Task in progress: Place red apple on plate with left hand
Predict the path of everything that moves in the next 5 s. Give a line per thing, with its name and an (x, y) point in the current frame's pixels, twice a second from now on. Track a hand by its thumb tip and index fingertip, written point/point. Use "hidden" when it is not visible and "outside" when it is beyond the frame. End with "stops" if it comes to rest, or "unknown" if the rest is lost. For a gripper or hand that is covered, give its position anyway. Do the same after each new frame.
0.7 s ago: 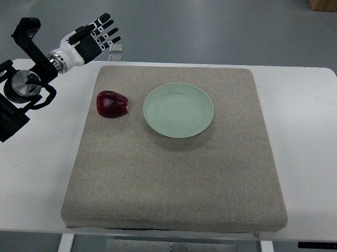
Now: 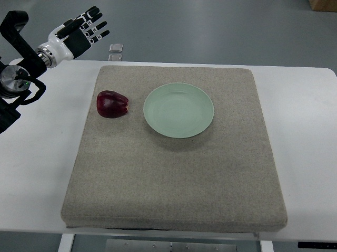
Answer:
red apple: (112, 104) (112, 104) (112, 104) (112, 104) (112, 104) (113, 103) (113, 103) (108, 86) (99, 40) (127, 29) (159, 48)
five-fingered robot hand: (83, 20)/(96, 8) (92, 40)/(99, 16) (97, 65)/(101, 31) (94, 104)/(106, 65) (110, 116)/(125, 81) (111, 117)/(125, 85) (111, 117)/(125, 90) (107, 101)/(121, 76) (99, 58)/(112, 30) (125, 48)/(142, 17) (156, 66)/(173, 37)

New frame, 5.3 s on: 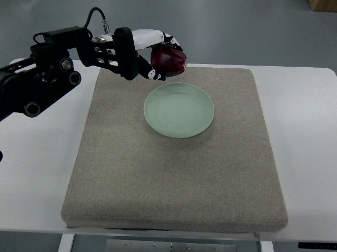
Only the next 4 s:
red apple: (168, 61) (173, 83) (175, 91) (174, 94) stops
five-fingered robot hand: (165, 79)/(182, 51) (170, 99)/(185, 74) (172, 106)/(187, 82) (169, 111)/(190, 78) (168, 99)/(185, 61) (153, 68)/(157, 31) (114, 31)/(108, 6) (78, 44)/(94, 25) (73, 39)/(91, 20)

